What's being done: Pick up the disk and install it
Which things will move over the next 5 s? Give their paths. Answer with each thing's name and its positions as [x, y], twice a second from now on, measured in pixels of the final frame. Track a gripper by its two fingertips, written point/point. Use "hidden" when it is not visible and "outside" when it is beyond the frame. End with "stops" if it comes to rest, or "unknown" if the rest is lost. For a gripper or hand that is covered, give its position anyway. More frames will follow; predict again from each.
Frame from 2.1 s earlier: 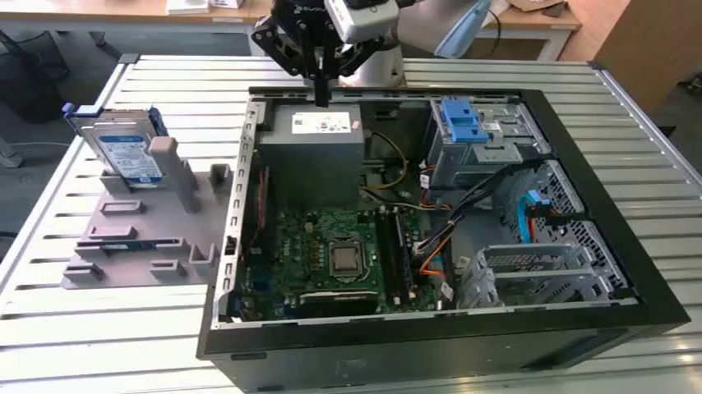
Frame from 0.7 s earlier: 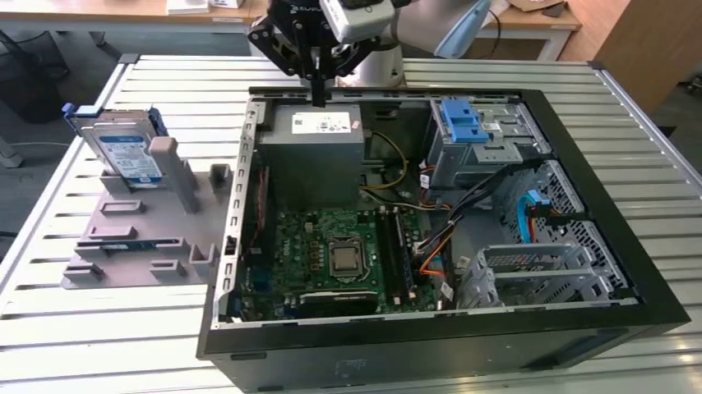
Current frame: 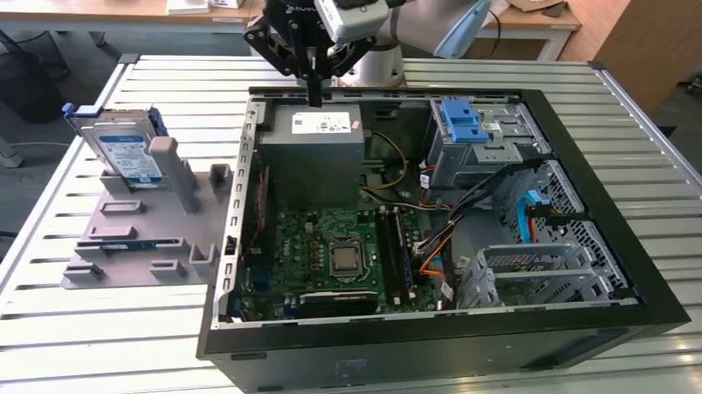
gripper: [318, 104]/[318, 104] [317, 104]/[317, 104] [313, 104]/[313, 104] [308, 104]/[308, 104] [303, 104]/[302, 104] [297, 103]/[296, 103] [291, 102]/[290, 102] [283, 100]/[283, 100] stops

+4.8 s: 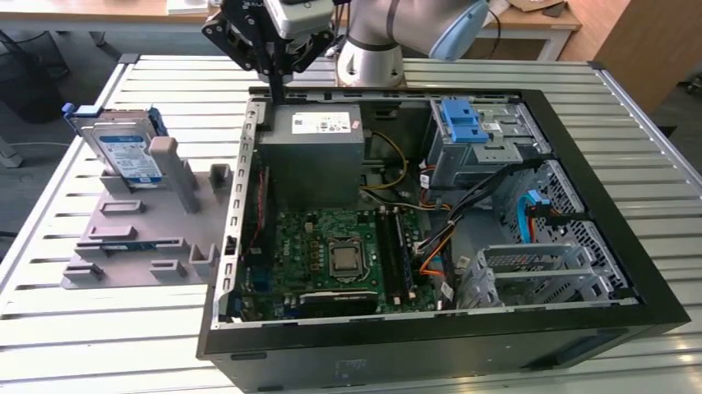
gripper: [282, 100]/[282, 100] [279, 100]/[279, 100] [275, 100]/[274, 100] [271, 100]/[270, 100] [267, 100]/[267, 100] [264, 100]/[263, 100] [260, 99]/[259, 99] [256, 99]/[256, 99] [253, 98]/[252, 98] [249, 98]/[249, 98] [246, 97]/[245, 97]

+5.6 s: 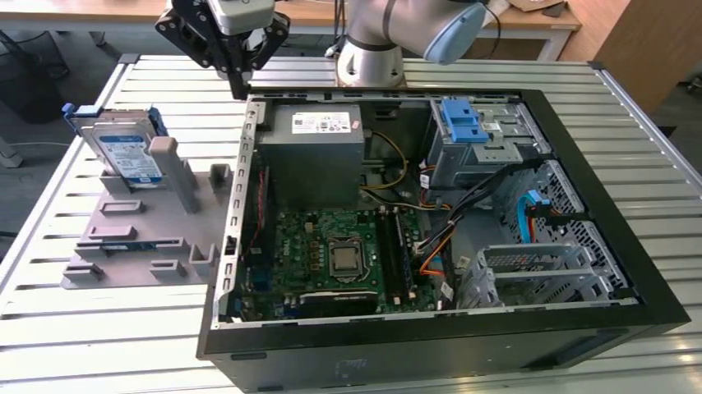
gripper: [244, 97]/[244, 97] [244, 97]/[244, 97] [242, 97]/[242, 97] [240, 97]/[240, 97] [238, 96]/[237, 96] [236, 96]/[236, 96] [234, 96]/[234, 96] [232, 95]/[231, 95] [229, 95]/[228, 95] [225, 95]/[225, 95] [221, 95]/[220, 94]

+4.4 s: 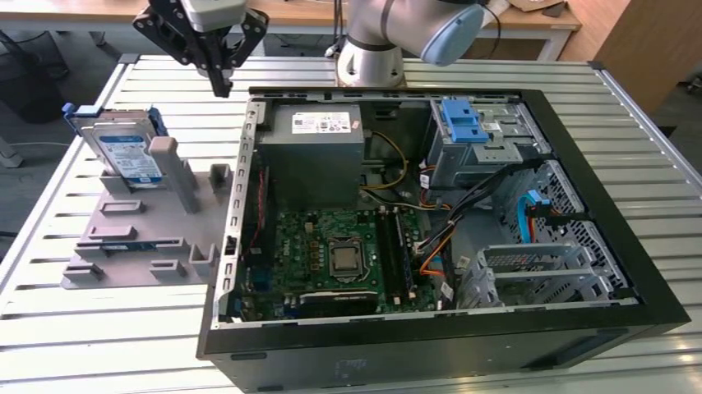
gripper: [226, 95]/[226, 95] [222, 95]/[221, 95] [218, 94]/[217, 94] [213, 94]/[213, 94] [209, 93]/[209, 93] [205, 93]/[205, 93] [202, 93]/[201, 93] stops

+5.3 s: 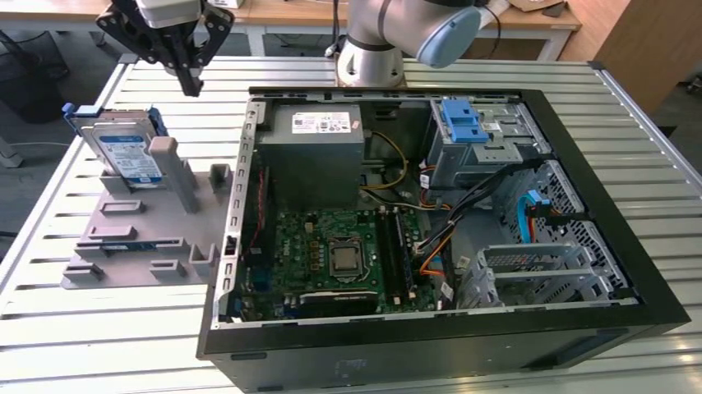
gripper: [196, 94]/[196, 94] [193, 94]/[193, 94] [189, 93]/[189, 93] [186, 93]/[185, 93] [182, 93]/[182, 93] [179, 92]/[178, 92] [175, 92]/[175, 92] [172, 91]/[171, 91] [168, 90]/[167, 90] [164, 89]/[163, 89] [160, 89]/[160, 89]

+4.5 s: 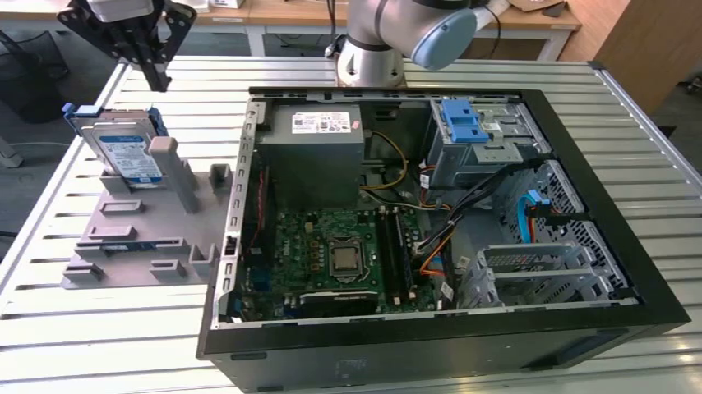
gripper: [164, 89]/[163, 89] [160, 89]/[160, 89] [156, 88]/[156, 88] [152, 87]/[151, 87] [146, 87]/[146, 87] [141, 86]/[140, 86] [135, 85]/[134, 85] [126, 84]/[125, 84] [119, 84]/[118, 84] [114, 83]/[114, 83] [110, 83]/[109, 83]

